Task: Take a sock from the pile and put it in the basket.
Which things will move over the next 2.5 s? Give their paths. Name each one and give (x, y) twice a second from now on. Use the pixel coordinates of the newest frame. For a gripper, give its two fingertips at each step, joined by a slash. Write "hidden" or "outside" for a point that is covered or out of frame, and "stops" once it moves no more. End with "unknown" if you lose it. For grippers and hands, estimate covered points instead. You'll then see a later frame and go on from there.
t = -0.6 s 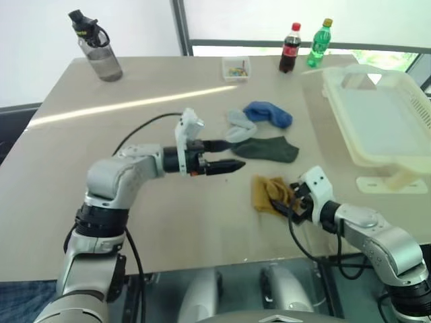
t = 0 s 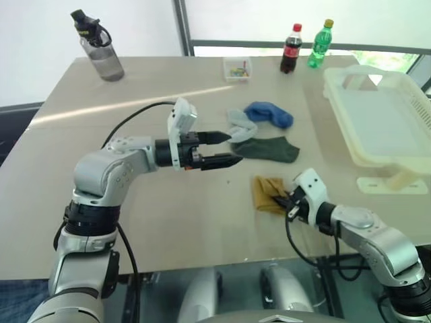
mustard yellow sock: (271, 195) (294, 164) (333, 136) (367, 129) (394, 123) (392, 123)
left gripper: (232, 137)/(243, 158) (234, 125)/(244, 149) (236, 111)/(250, 137) (235, 94)/(252, 122) (224, 91)/(244, 118) (174, 142)/(195, 166)
right gripper: (275, 195)/(272, 197) (296, 164)/(294, 166) (338, 132)/(335, 136) (373, 121)/(370, 127) (394, 121)/(389, 131) (360, 166)/(346, 185)

